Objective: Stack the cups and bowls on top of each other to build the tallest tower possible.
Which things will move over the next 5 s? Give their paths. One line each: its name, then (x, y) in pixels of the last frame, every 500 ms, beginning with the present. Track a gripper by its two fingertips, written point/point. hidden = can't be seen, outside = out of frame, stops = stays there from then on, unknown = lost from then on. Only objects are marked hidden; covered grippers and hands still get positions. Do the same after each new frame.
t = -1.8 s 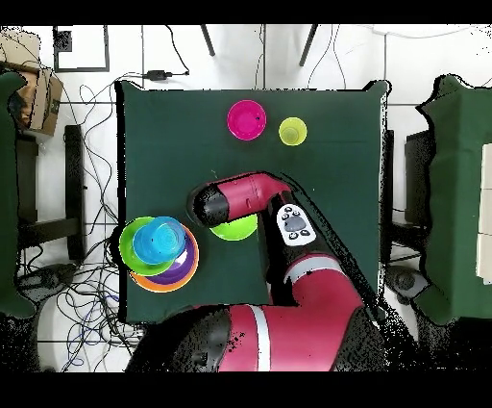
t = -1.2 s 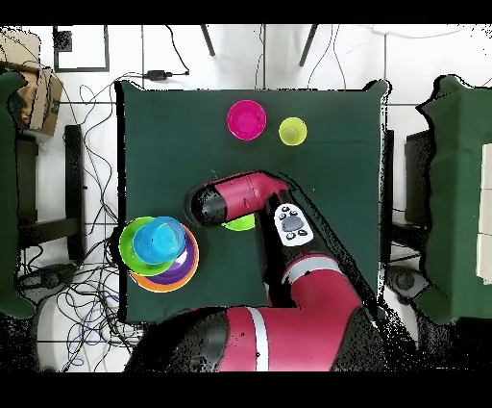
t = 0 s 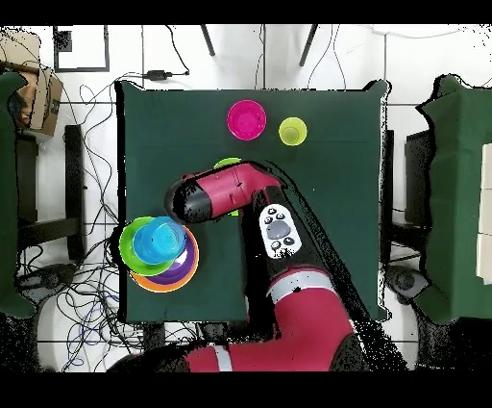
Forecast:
lime green bowl: (231, 187) (220, 184) (204, 188) (195, 213) (196, 244) (183, 263) (158, 277) (161, 278) (165, 277) (171, 277) (180, 275)
translucent blue bowl: (164, 239) (164, 239) (164, 239) hidden (164, 239) (164, 239) (164, 239) (164, 239) (164, 239) (167, 232) (171, 209)
light blue bowl: (155, 242) (155, 242) (155, 242) (155, 242) (155, 242) (155, 242) (155, 242) (155, 242) (155, 242) (153, 246) (150, 252)
gripper: (212, 180)/(212, 180) (198, 178)/(198, 178) (182, 181)/(182, 181) (171, 206)/(171, 206) (171, 236)/(171, 236) (153, 255)/(153, 255) (131, 266)/(131, 266) (132, 266)/(132, 266) (136, 265)/(136, 265) (133, 265)/(141, 267) (128, 259)/(145, 263)

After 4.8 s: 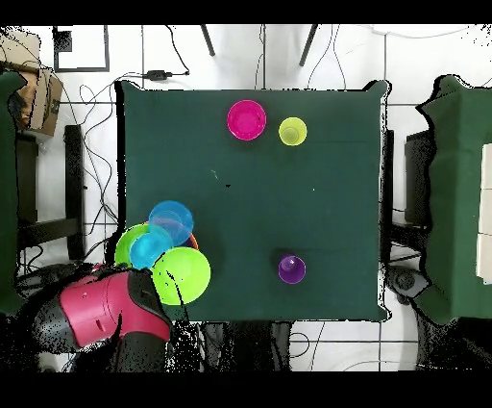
translucent blue bowl: (171, 223) (172, 187) (172, 160) (170, 167) (173, 168) hidden hidden (176, 166) stops
gripper: (130, 263)/(147, 267) (122, 253)/(139, 257) (118, 244)/(136, 247) (119, 229)/(136, 233) (134, 199)/(151, 204) (150, 161)/(166, 167) (153, 145)/(169, 151) (181, 145)/(196, 152) (251, 150)/(267, 157) (327, 164)/(343, 172) (338, 181)/(353, 189)

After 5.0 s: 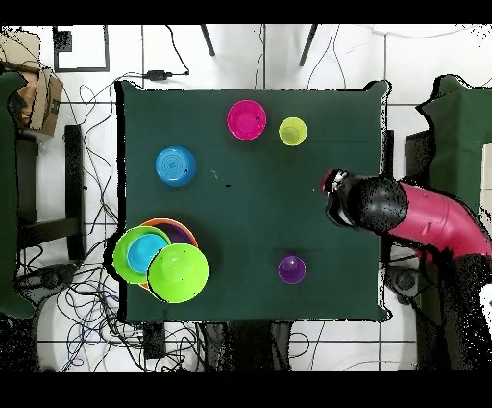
gripper: (338, 181)/(353, 189) (313, 199)/(328, 205) (293, 212)/(308, 217) (293, 212)/(308, 217) (277, 189)/(293, 192) (239, 148)/(255, 150) (209, 116)/(224, 117) (196, 96)/(211, 98) (190, 98)/(206, 100) (189, 86)/(206, 89) (189, 73)/(207, 76)

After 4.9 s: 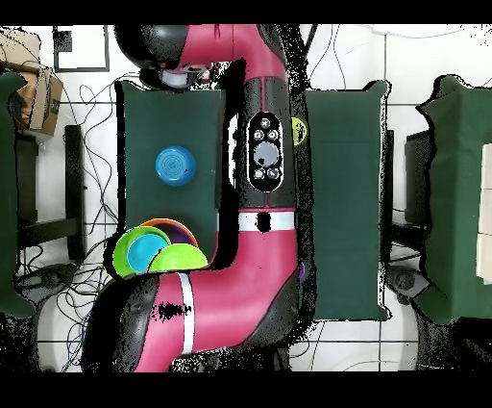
gripper: (187, 73)/(205, 76) (201, 81)/(220, 85) (231, 96)/(249, 100) (240, 102)/(257, 106) (224, 99)/(241, 102) (208, 88)/(226, 91) (214, 79)/(231, 83) (216, 75)/(232, 80) (213, 74)/(229, 78) (209, 75)/(224, 79) (210, 73)/(225, 78)

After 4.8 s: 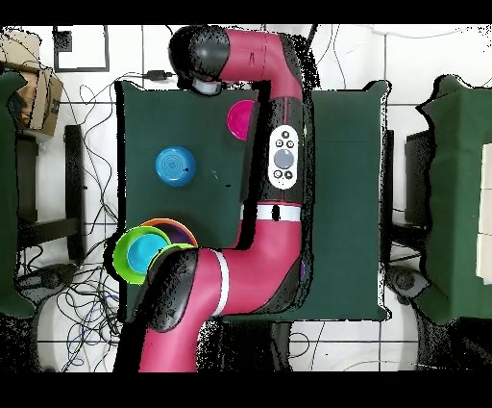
pink bowl: (247, 120) (247, 120) (247, 120) (247, 120) (247, 120) (247, 120) (246, 121) (244, 126) (240, 138) stops
gripper: (208, 74)/(224, 79) (212, 72)/(228, 77) (225, 64)/(241, 69) (236, 54)/(253, 58) (233, 62)/(249, 66) (235, 78)/(251, 81) (246, 91)/(260, 93) (243, 101)/(257, 104) (237, 108)/(251, 110) (233, 108)/(247, 110) (232, 105)/(247, 106)

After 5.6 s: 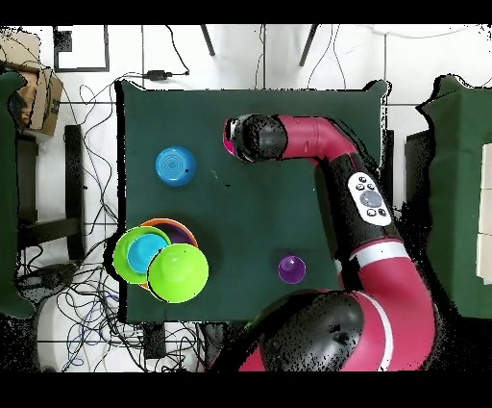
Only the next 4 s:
pink bowl: (242, 138) (242, 138) (242, 138) (241, 138) (238, 137) (238, 129) (231, 124) (212, 124) hidden
gripper: (236, 126)/(251, 127) (252, 130)/(267, 131) (257, 126)/(272, 128) (253, 132)/(267, 134) (247, 133)/(261, 135) (250, 128)/(251, 128) (247, 122)/(247, 122) (230, 122)/(230, 122) (207, 119)/(207, 119)

